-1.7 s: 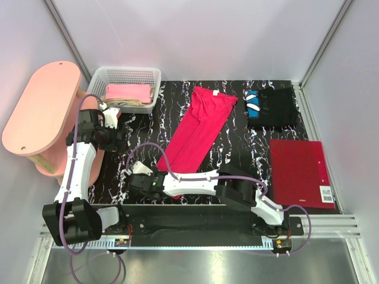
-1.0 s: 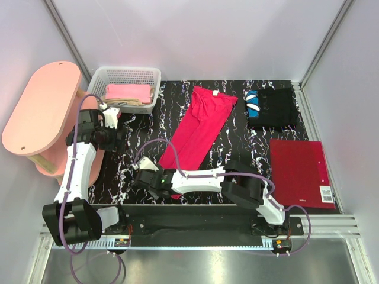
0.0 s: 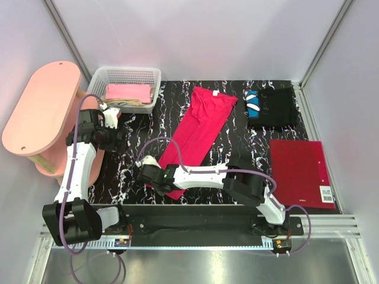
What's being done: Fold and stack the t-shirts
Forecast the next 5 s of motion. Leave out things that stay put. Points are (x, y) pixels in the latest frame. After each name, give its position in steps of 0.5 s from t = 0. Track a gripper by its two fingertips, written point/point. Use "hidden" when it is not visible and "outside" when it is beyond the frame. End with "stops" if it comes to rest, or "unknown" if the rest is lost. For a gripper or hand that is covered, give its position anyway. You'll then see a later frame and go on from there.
red t-shirt: (192, 140) (194, 141) (190, 154) (189, 156) (194, 148) (195, 147) stops
robot's right gripper: (163, 189)/(165, 188) (169, 188)/(169, 188) (161, 212)/(161, 212) (175, 177)/(175, 177) (187, 157)/(187, 157) (191, 149)/(191, 149) (187, 145)/(202, 133) (191, 141)/(209, 131) (187, 153)/(204, 144) (192, 159)/(209, 153) (193, 150)/(212, 143)

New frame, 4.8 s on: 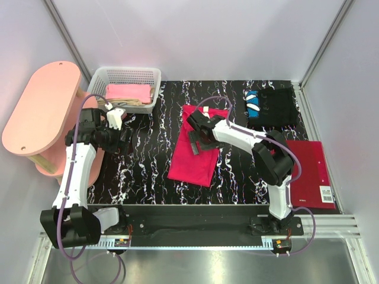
red t-shirt: (197, 146) (194, 145) (191, 145) (189, 145) (189, 145) (189, 145) (189, 145) (190, 144) stops
robot's left gripper: (114, 147)/(132, 152) (113, 147)/(132, 152) (112, 146)/(131, 152) (109, 146)/(128, 152) (107, 146)/(127, 152) stops
robot's right gripper: (199, 154)/(217, 148) (185, 162)/(203, 155) (177, 168)/(195, 164) (163, 167)/(181, 163) (160, 185)/(171, 168) (165, 189)/(173, 172) (171, 183)/(177, 170) (174, 177)/(179, 168) (169, 182)/(174, 171) (168, 178)/(172, 168) (174, 171)/(176, 168)

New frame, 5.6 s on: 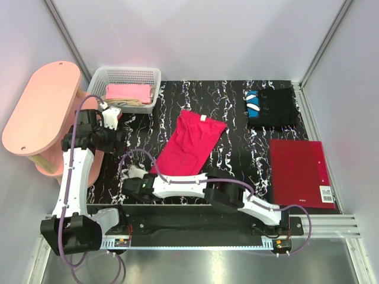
red t-shirt: (185, 151) (169, 178) (169, 167) (173, 165) (175, 160) (178, 157) (177, 158) (176, 159) stops
robot's left gripper: (106, 145)/(126, 150) (106, 144)/(126, 150) (106, 144)/(126, 150) (106, 143)/(126, 149) (115, 145)/(132, 153) (142, 152)/(155, 166) (158, 154)/(169, 166) (168, 159)/(178, 172) (165, 160)/(173, 175) (157, 147)/(167, 165) (137, 135)/(152, 150)
robot's right gripper: (164, 183)/(165, 182) (142, 200)/(143, 199) (157, 166)/(158, 165) (179, 147)/(180, 147) (176, 147)/(183, 144) (190, 137)/(205, 132) (188, 143)/(202, 146) (189, 148)/(202, 153) (194, 147)/(208, 152) (194, 139)/(207, 147) (178, 131)/(188, 140)

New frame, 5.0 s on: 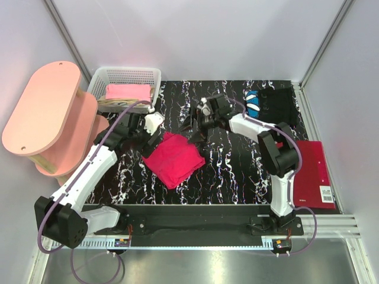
red t-shirt: (174, 160) (176, 161) (176, 162) (176, 164) (176, 164) (176, 164) (176, 164) (176, 164) (175, 166) (173, 168) (171, 170)
robot's left gripper: (137, 136)/(152, 150) (136, 138)/(151, 152) (135, 138)/(151, 152) (137, 140)/(151, 155) (153, 141)/(164, 157) (157, 144)/(167, 160) (162, 150)/(171, 166) (168, 155)/(176, 171) (166, 157)/(176, 172) (164, 160)/(175, 175) (166, 155)/(178, 169)
robot's right gripper: (178, 133)/(188, 143) (183, 151)/(194, 160) (166, 134)/(178, 140) (168, 144)/(180, 152) (193, 139)/(206, 145) (199, 150)/(212, 157) (197, 153)/(208, 161) (192, 156)/(201, 164) (185, 154)/(193, 162) (177, 159)/(184, 166) (179, 167)/(182, 169)

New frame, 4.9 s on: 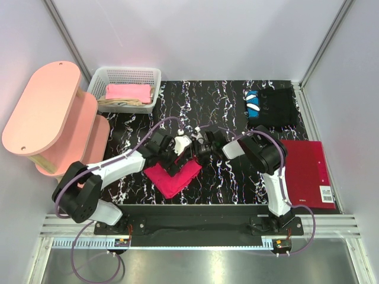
red t-shirt: (172, 170) (177, 158) (215, 108) (245, 98) (270, 85) (277, 85) (273, 98) (273, 104) (282, 95) (277, 85) (268, 89)
robot's left gripper: (166, 157)/(178, 171) (150, 132)/(165, 146) (133, 135)/(149, 149) (133, 144)/(149, 157) stops
robot's right gripper: (178, 165)/(182, 169) (179, 163)/(180, 164) (216, 98)/(216, 99) (251, 87)/(251, 87) (276, 70)/(276, 71) (281, 77)/(281, 78) (272, 100)/(272, 100) (281, 111)/(282, 113) (275, 71)/(276, 72) (271, 65)/(271, 66) (281, 59)/(281, 60)

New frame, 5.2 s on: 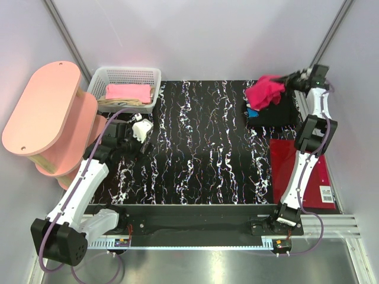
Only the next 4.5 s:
red t-shirt: (264, 92) (262, 110) (273, 97) (278, 77) (264, 106) (263, 116) (268, 112) (272, 109) stops
robot's right gripper: (269, 82)/(269, 83) (268, 102)/(268, 103) (278, 101)/(278, 103) (283, 66)/(283, 68) (268, 103)/(269, 105) (267, 128)/(268, 129) (279, 101)/(279, 102) (278, 111)/(284, 121) (295, 88)/(308, 102) (258, 92)/(268, 106)

